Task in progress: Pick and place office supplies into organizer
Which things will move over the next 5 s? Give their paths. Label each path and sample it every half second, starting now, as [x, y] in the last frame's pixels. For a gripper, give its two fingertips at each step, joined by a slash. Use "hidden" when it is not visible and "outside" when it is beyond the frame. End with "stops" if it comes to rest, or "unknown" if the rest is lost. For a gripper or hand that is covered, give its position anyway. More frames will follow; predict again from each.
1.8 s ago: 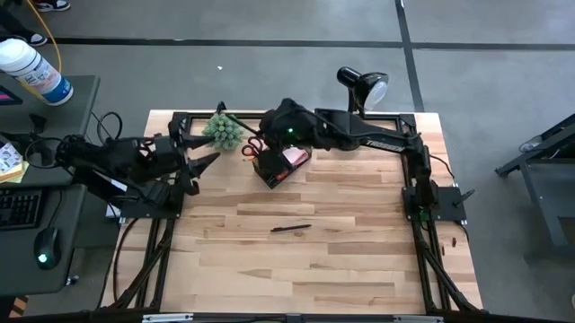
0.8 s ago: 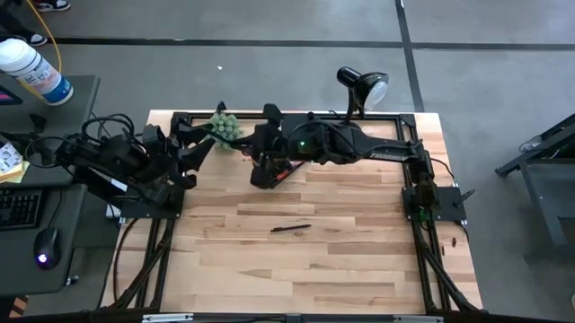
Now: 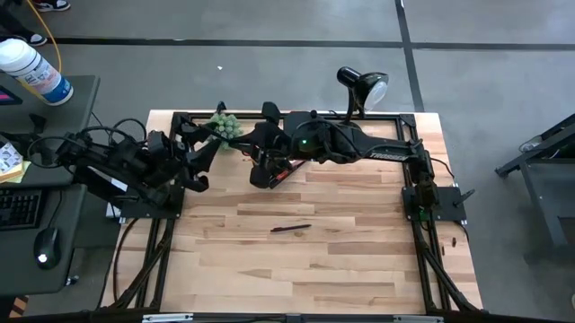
black pen: [216, 135] [216, 135] [216, 135] [218, 136] [222, 137] [226, 141] [231, 147] [240, 149] [251, 150] [261, 151] [263, 152]
robot's left gripper: [218, 124]/[221, 139] [215, 120]/[219, 133] [217, 126]/[218, 128] [217, 127]/[217, 129] [217, 127]/[217, 129] [225, 135]/[225, 136] [236, 143]/[237, 145] [246, 144]/[246, 146] [272, 148]/[273, 150] [281, 135]/[282, 137] [279, 136]/[280, 138]
robot's right gripper: [231, 144]/[232, 142] [231, 144]/[232, 142] [232, 144]/[232, 143] [231, 149]/[232, 143] [239, 132]/[243, 121] [276, 132]/[278, 121] [294, 165]/[294, 158] [295, 187]/[296, 184] [306, 187]/[306, 187] [306, 196]/[306, 196] [306, 194]/[306, 193]

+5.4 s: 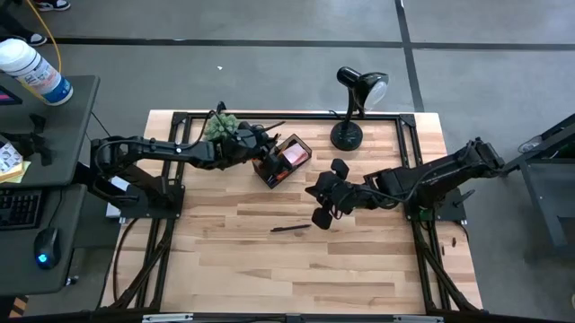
robot's left gripper: [275, 140]/[276, 142] [275, 142]/[276, 143] [274, 146]/[275, 148] [274, 146]/[275, 148] [273, 145]/[275, 147] [276, 149]/[277, 152] [279, 163]/[281, 166] [278, 200]/[278, 204] [275, 224]/[275, 227] [278, 232]/[277, 235] [284, 226]/[284, 236]
robot's right gripper: [305, 191]/[305, 190] [303, 187]/[303, 187] [303, 186]/[303, 186] [303, 186]/[303, 185] [303, 186]/[303, 186] [303, 186]/[303, 186] [313, 188]/[313, 188] [333, 191]/[333, 191] [325, 209]/[325, 209] stops

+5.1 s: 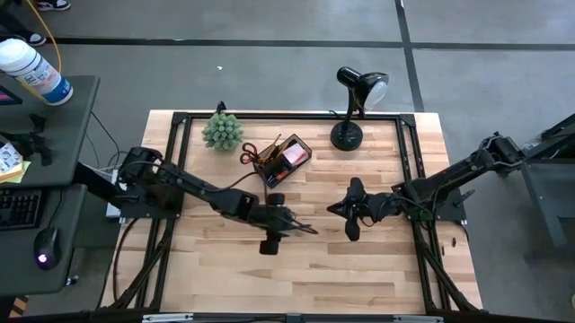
robot's right gripper: [326, 210]/[326, 210] [326, 211]/[326, 211] [325, 212]/[326, 209] [324, 211]/[324, 208] [324, 211]/[324, 208] [324, 211]/[324, 208] [324, 211]/[324, 208] [324, 210]/[324, 208] [324, 211]/[324, 209] [324, 225]/[324, 224] [326, 226]/[325, 226]

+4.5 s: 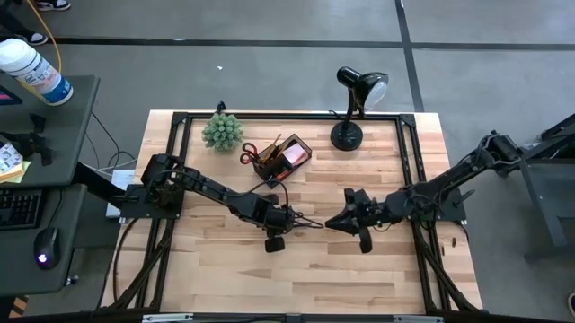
black pen: [291, 228] [291, 228] [291, 228] [293, 227] [288, 223] [284, 200] [274, 167] [274, 161] stops
robot's left gripper: [278, 230]/[278, 232] [278, 229]/[278, 232] [278, 229]/[278, 232] [282, 227]/[282, 228] [278, 223]/[277, 225] [276, 201]/[276, 202] [261, 162]/[261, 163] [255, 136]/[254, 137] [260, 133]/[259, 133] [256, 137]/[255, 137] [258, 140]/[257, 140]
robot's right gripper: [324, 225]/[324, 224] [326, 226]/[325, 226] [328, 216]/[328, 215] [329, 213]/[330, 212] [332, 213]/[332, 213] [334, 218]/[334, 217] [335, 218]/[335, 217] [332, 213]/[332, 212] stops

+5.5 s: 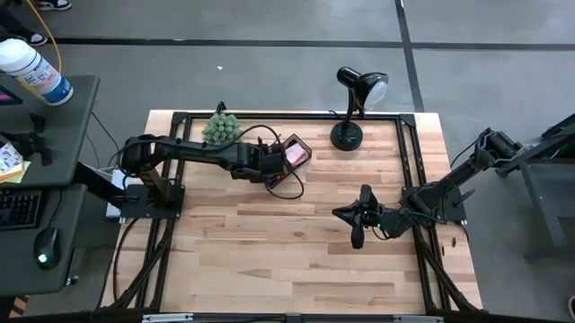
robot's left gripper: [260, 146]/[259, 146] [265, 148]/[257, 148] [273, 142]/[267, 146] [293, 182]/[291, 186] [300, 222]/[300, 223] [307, 234]/[307, 234] [291, 204]/[291, 204] [260, 178]/[260, 178] [243, 175]/[243, 175] [236, 177]/[236, 177] [230, 181]/[230, 181]

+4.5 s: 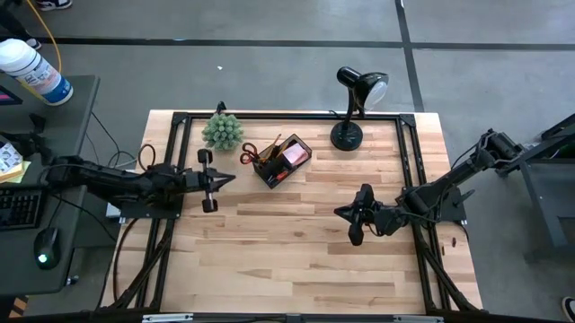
robot's left gripper: [236, 177]/[236, 177] [230, 181]/[230, 181] [225, 182]/[225, 182] [227, 187]/[227, 187] stops
robot's right gripper: [333, 212]/[333, 211] [333, 212]/[333, 211] [333, 212]/[334, 211] [334, 212]/[334, 211] [337, 209]/[337, 208] [339, 199]/[339, 198] [342, 189]/[342, 189] [345, 182]/[345, 182] [355, 183]/[355, 183] [362, 182]/[362, 182] [361, 190]/[361, 190]

